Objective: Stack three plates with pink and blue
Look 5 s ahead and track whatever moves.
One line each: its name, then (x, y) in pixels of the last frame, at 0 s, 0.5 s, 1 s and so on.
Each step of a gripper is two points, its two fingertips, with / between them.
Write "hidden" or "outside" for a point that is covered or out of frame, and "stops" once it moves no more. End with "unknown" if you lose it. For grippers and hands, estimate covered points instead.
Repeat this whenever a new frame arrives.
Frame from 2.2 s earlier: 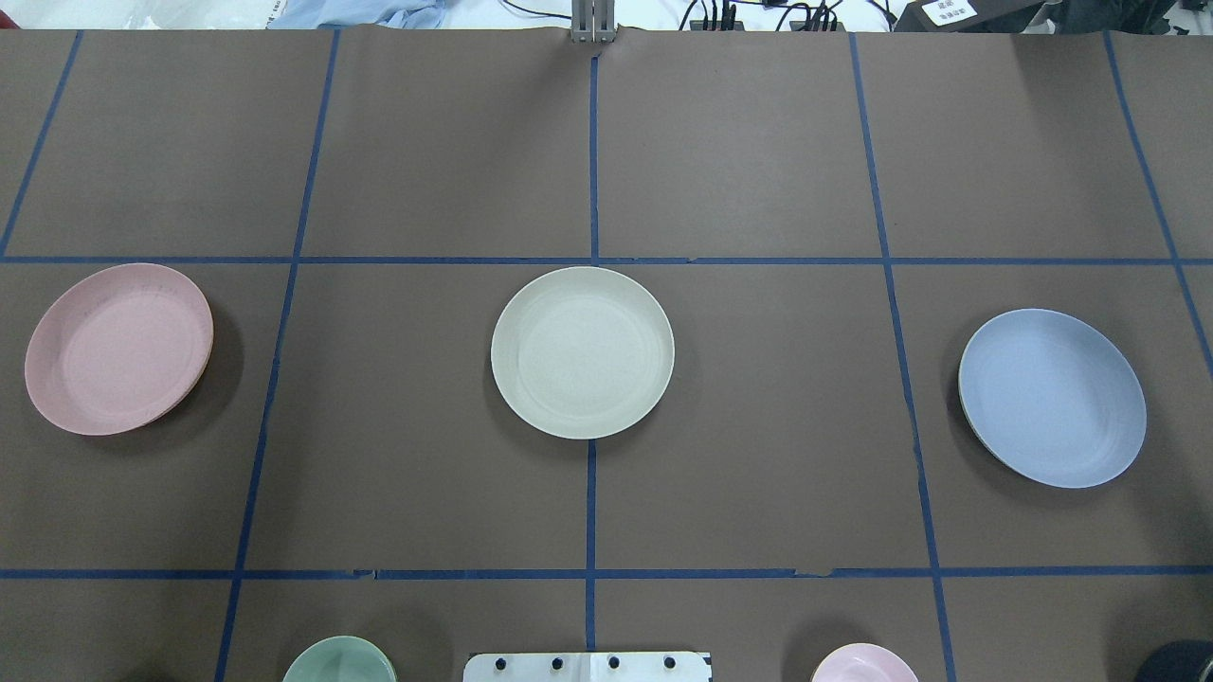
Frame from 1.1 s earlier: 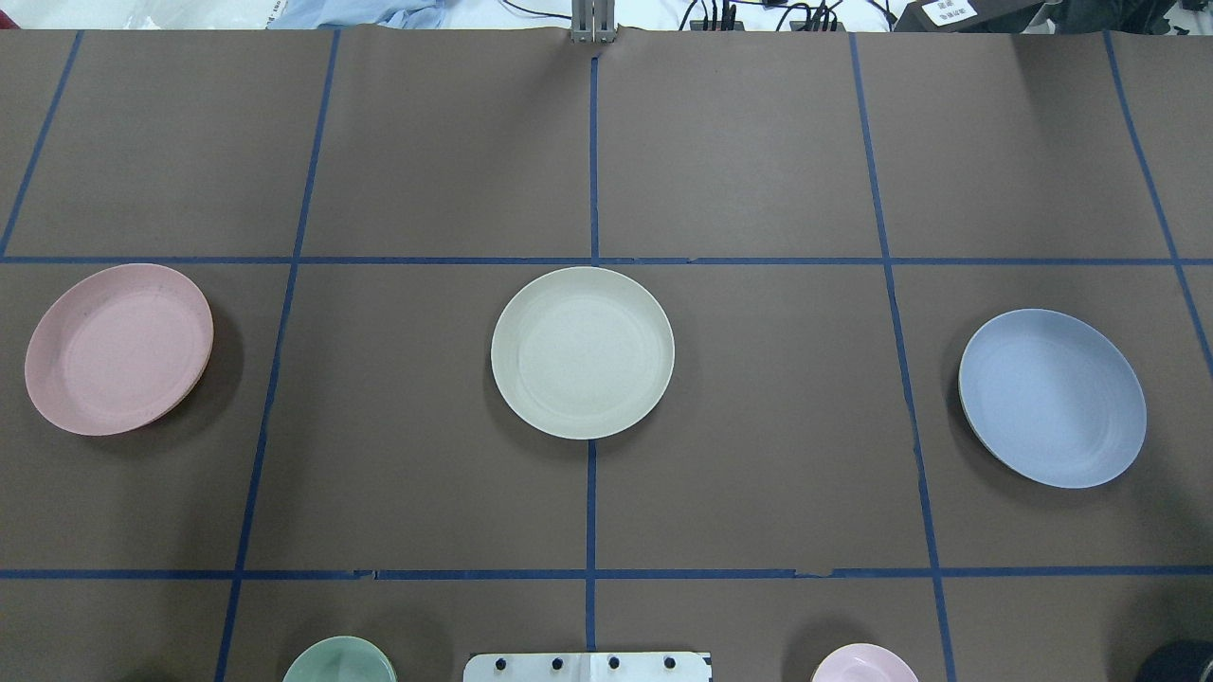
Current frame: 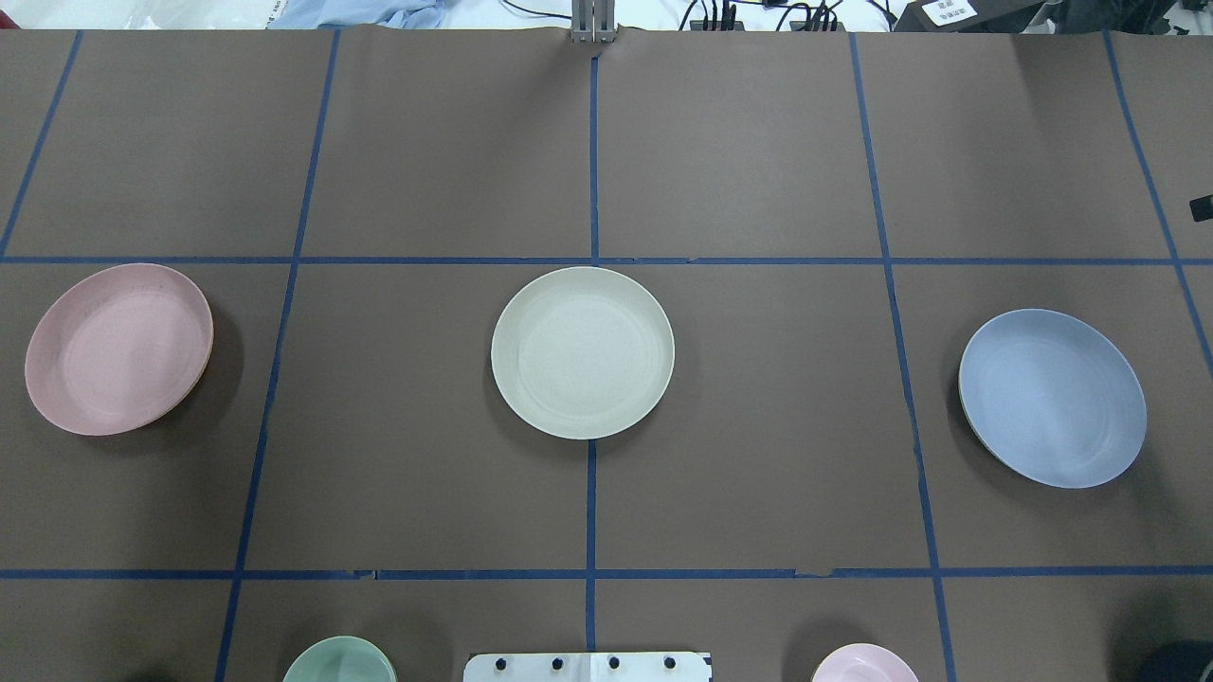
pink plate: (119, 349) (119, 349) (122, 349) (132, 352) (154, 355) (221, 297) (392, 299) (585, 323) (597, 340) (589, 346) (586, 349)
robot's left gripper: outside outside/(37, 295) (32, 322)/(83, 331) (68, 331)/(81, 334) (83, 323)/(87, 324) (129, 267)/(132, 268) (329, 268)/(332, 268) (493, 309)/(497, 309) (508, 326)/(511, 326) (503, 332)/(508, 331) (471, 327)/(520, 321)
robot's right gripper: outside (1197, 209)/outside stops

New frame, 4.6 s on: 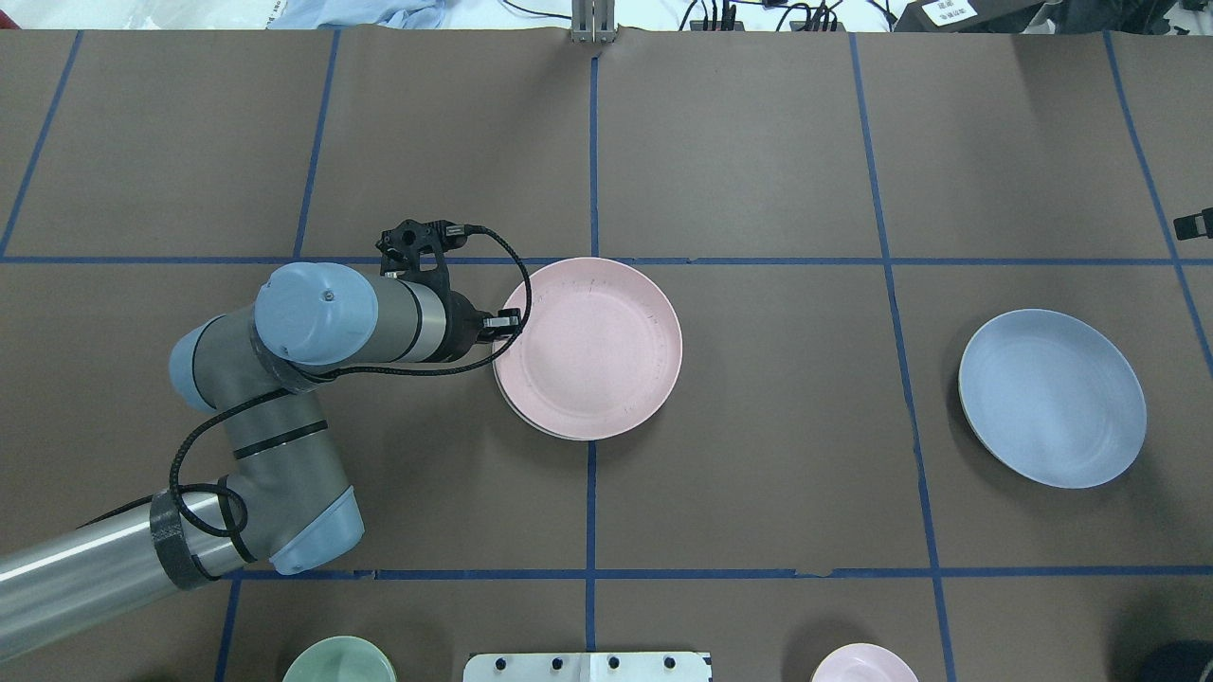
blue plate: (1052, 398) (1052, 398) (1052, 398) (1052, 398) (1052, 398) (1052, 400) (1012, 389) (927, 339) (761, 294) (633, 298) (589, 337)
robot's left gripper: (501, 332)/(507, 331) (465, 324)/(519, 319) (366, 283)/(430, 295) (281, 242)/(343, 266) stops
robot's right gripper: (1198, 213)/outside (1195, 215)/outside (1137, 270)/(1206, 263) (1094, 343)/(1158, 338) (1127, 381)/(1173, 377) (1128, 384)/(1148, 382) (1119, 375)/(1123, 375) (1025, 304)/(1028, 305) (855, 237)/(858, 238) (717, 271)/(721, 272) (682, 305)/(688, 305)

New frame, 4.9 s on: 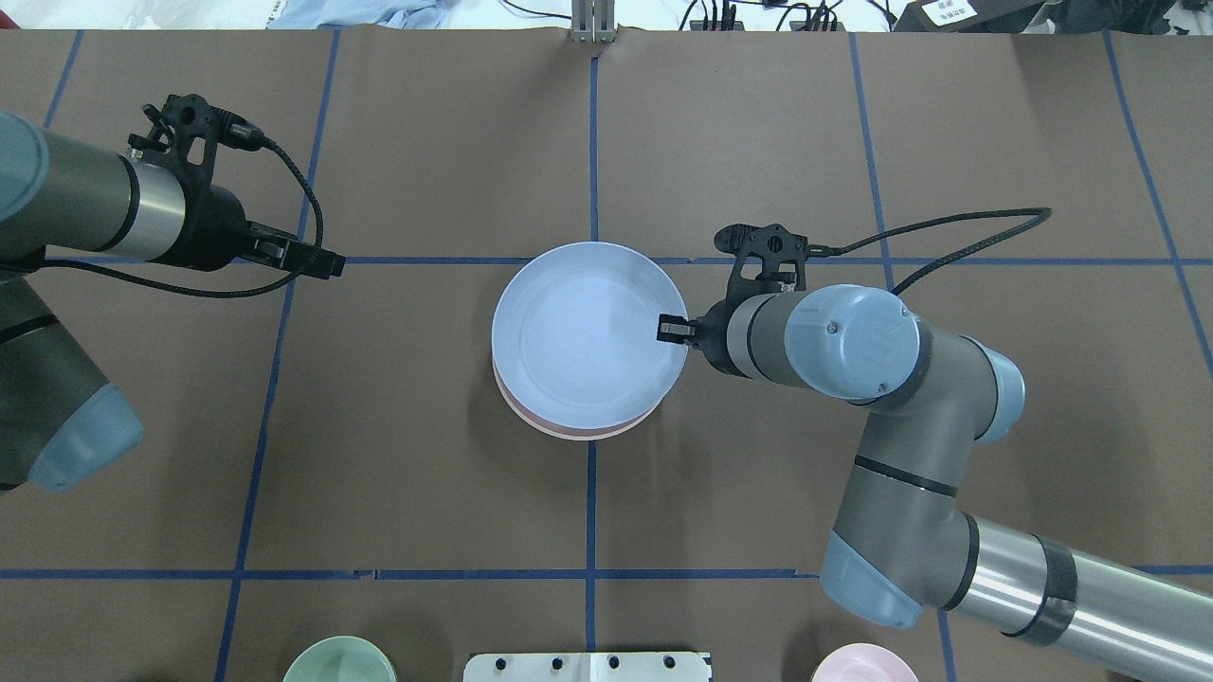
robot's left gripper: (277, 242)/(339, 266) (276, 243)/(338, 266) (259, 245)/(322, 269) (141, 222)/(204, 260) outside outside outside outside outside outside outside
robot's right gripper: (687, 299)/(692, 300) (653, 299)/(694, 306) (692, 228)/(768, 239) (884, 163)/(964, 151) (1175, 184)/outside outside outside stops

